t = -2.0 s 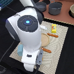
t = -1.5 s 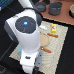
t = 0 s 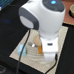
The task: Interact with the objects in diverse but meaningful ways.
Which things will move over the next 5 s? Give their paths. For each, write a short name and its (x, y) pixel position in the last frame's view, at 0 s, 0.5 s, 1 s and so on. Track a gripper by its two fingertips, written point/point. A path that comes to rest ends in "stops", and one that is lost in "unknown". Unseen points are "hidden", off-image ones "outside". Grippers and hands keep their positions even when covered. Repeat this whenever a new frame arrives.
toy bread loaf: (46, 49) (46, 42) (47, 35) (45, 31) (44, 31) (43, 34) (42, 36) (42, 37) (43, 38) (43, 39) (43, 40)
gripper: (45, 52)/(45, 45) (50, 42)/(48, 36) (50, 37)/(48, 31) (47, 33)/(45, 27) (45, 33)/(43, 27) (44, 37)/(42, 31) (43, 38)/(41, 33) (43, 38)/(41, 33) (43, 40)/(42, 35) (44, 40)/(42, 34) (48, 33)/(44, 24)

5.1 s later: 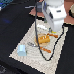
white toy fish: (42, 27) (42, 27) (42, 27) (42, 27) (42, 27) (42, 27) (42, 27) (42, 27) (42, 27) (43, 27) (44, 26)
gripper: (50, 30)/(45, 21) (50, 22)/(48, 14) (48, 20)/(50, 13) (45, 21)/(47, 14) (42, 23)/(45, 16) (40, 27)/(44, 21) (40, 27)/(44, 21) (40, 26)/(44, 21) (40, 26)/(44, 21) (40, 26)/(44, 21) (42, 25)/(43, 23)

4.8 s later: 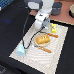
white toy fish: (43, 27) (45, 24) (48, 14) (52, 12) (55, 14) (53, 21) (50, 30) (45, 42) (42, 50) (42, 52) (40, 54)
gripper: (40, 26)/(44, 22) (43, 24)/(44, 22) (46, 13)/(47, 12) (49, 11)/(51, 9) (52, 12)/(54, 11) (50, 17)/(53, 16) (46, 29)/(48, 27) (41, 40)/(44, 38) (37, 49)/(40, 47) (38, 49)/(41, 47) (37, 52)/(39, 50)

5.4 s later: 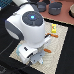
gripper: (35, 55)/(38, 53) (32, 59)/(39, 53) (33, 58)/(43, 51) (34, 49)/(45, 40) (34, 39)/(42, 30) (36, 40)/(38, 28) (32, 47)/(33, 35) (28, 48)/(29, 36) (26, 48)/(27, 36) (24, 48)/(25, 37) (22, 50)/(24, 39)

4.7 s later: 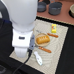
light blue milk carton: hidden (21, 50) (21, 50) hidden hidden hidden hidden hidden hidden (40, 15) (42, 12)
gripper: (23, 49)/(25, 37) (21, 51)/(23, 40) (18, 52)/(21, 41) (19, 53)/(22, 42) (20, 54)/(22, 43) (19, 55)/(21, 44) (19, 54)/(21, 47) (20, 54)/(22, 46) (26, 40)/(27, 32) (36, 23)/(35, 17) (45, 11)/(42, 7)

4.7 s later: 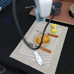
light blue milk carton: (40, 15) (43, 10) (46, 5) (44, 10) (43, 15) (42, 19) (41, 21) (41, 22) (41, 23) stops
gripper: (40, 17)/(38, 12) (47, 8)/(43, 4) (48, 5)/(44, 2) (45, 11)/(42, 7) (44, 16)/(41, 12) (42, 20)/(39, 17) (41, 23)/(38, 20) (42, 24)/(38, 20) (46, 19)/(40, 15) (49, 9)/(42, 6) (52, 5)/(45, 2)

